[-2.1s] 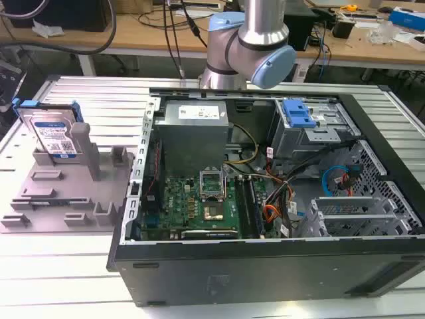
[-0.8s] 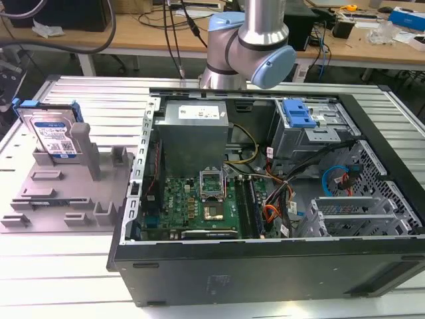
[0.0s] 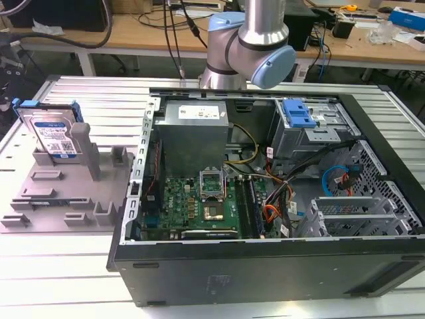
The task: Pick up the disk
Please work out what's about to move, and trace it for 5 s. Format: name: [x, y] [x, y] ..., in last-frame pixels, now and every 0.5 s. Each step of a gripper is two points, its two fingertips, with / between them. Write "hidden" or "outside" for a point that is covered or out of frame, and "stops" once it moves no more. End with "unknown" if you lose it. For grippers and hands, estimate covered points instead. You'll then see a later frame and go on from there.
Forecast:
black robot gripper: [12, 113]/[12, 102] [17, 116]/[9, 104] [20, 118]/[7, 106] [21, 119]/[6, 107] [22, 118]/[5, 108] [21, 118]/[6, 107] [19, 118]/[7, 107] [17, 118]/[8, 106] [16, 117]/[10, 104] [15, 116]/[12, 102] [13, 115]/[14, 100]

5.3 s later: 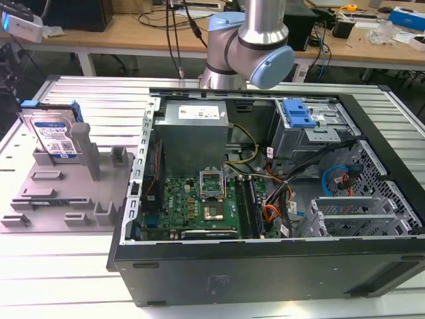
black robot gripper: [13, 114]/[15, 99] [11, 112]/[18, 95] [11, 110]/[21, 91] [12, 108]/[24, 89] [14, 109]/[26, 89] [19, 112]/[30, 93] [23, 116]/[34, 97] [25, 118]/[37, 100] [26, 118]/[37, 100] [27, 120]/[37, 102] [28, 122]/[38, 104]

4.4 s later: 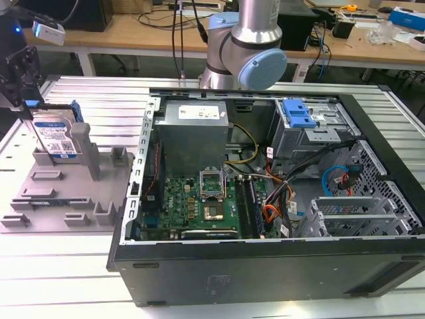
black robot gripper: [27, 120]/[37, 102] [27, 121]/[38, 104] [28, 123]/[38, 106] [28, 124]/[38, 107] [29, 125]/[39, 108] [29, 126]/[39, 109] [30, 126]/[39, 111] [30, 126]/[38, 112] [31, 126]/[38, 114] stops

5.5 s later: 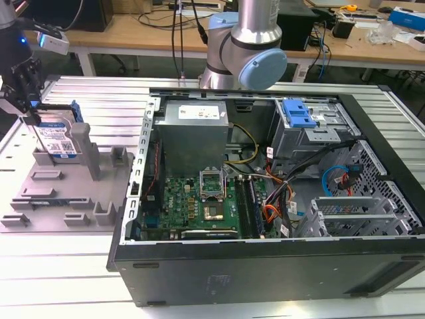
hard disk in blue caddy: [54, 132] [54, 132] [54, 132] [54, 132] [54, 131] [54, 130] [54, 129] [53, 128] [49, 120] [44, 110] [38, 97]
black robot gripper: [34, 124]/[37, 118] [34, 124]/[37, 118] [34, 124]/[37, 118] [34, 124]/[37, 118] [33, 123]/[36, 117] [33, 122]/[35, 116] [32, 121]/[35, 115] [31, 120]/[34, 114] [26, 110]/[29, 104] [19, 97]/[22, 91] outside

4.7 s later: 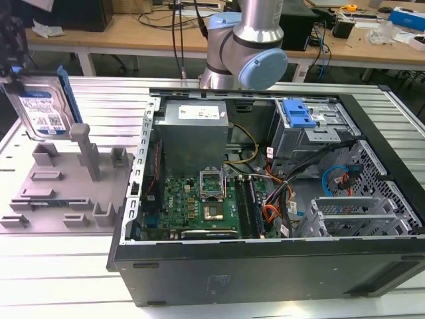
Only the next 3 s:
hard disk in blue caddy: [42, 106] [36, 91] [31, 77] [25, 63] [19, 48] stops

